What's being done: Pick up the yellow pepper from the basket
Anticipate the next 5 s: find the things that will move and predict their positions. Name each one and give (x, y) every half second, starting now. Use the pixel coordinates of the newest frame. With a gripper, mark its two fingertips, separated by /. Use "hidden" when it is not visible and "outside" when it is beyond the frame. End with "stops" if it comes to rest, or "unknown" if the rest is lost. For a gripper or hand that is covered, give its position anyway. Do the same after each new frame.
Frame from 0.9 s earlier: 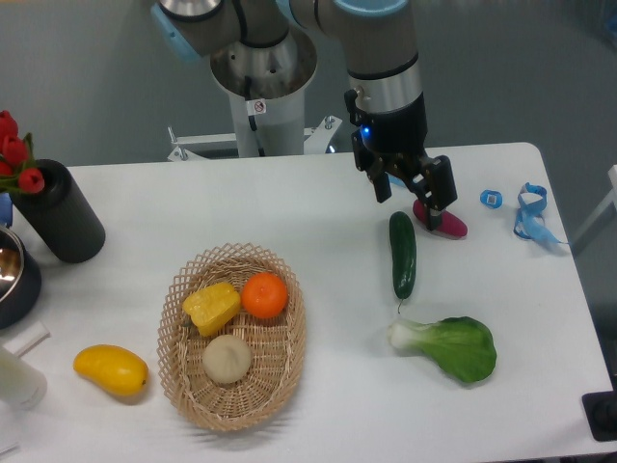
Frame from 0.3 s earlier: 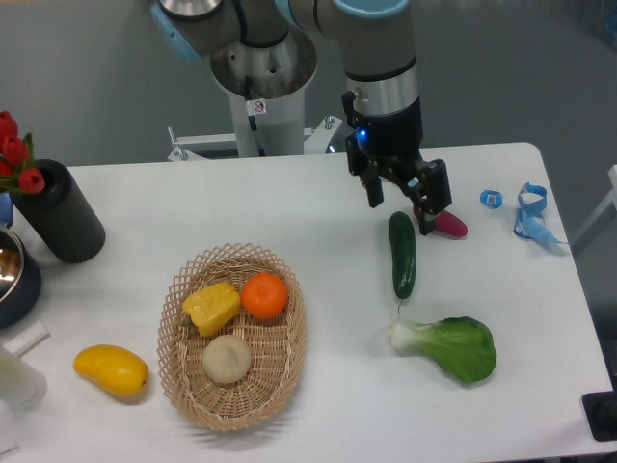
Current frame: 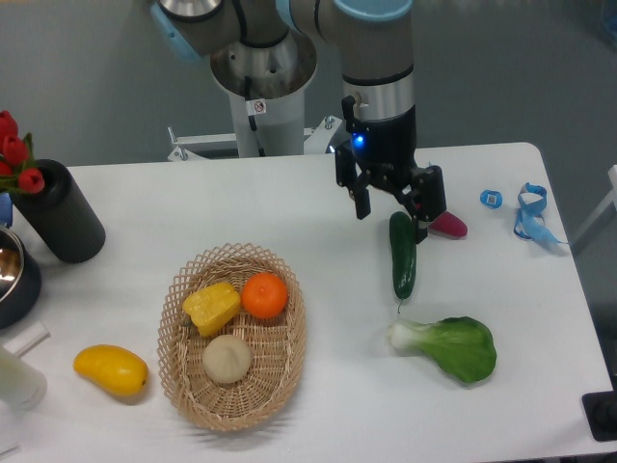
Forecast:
yellow bell pepper: (212, 308) (212, 308) (212, 308) (212, 308) (212, 308) (212, 308) (212, 308) (209, 308) (212, 314) (224, 328) (249, 344)
gripper: (418, 240)/(364, 218) (404, 252)/(347, 236) (343, 288)/(292, 266) (282, 309)/(240, 279) (252, 314)/(215, 280) (241, 316)/(206, 282) (233, 318)/(199, 283) (229, 318)/(200, 288) (224, 321)/(209, 305) (239, 330)/(220, 315) (279, 348)/(253, 335)

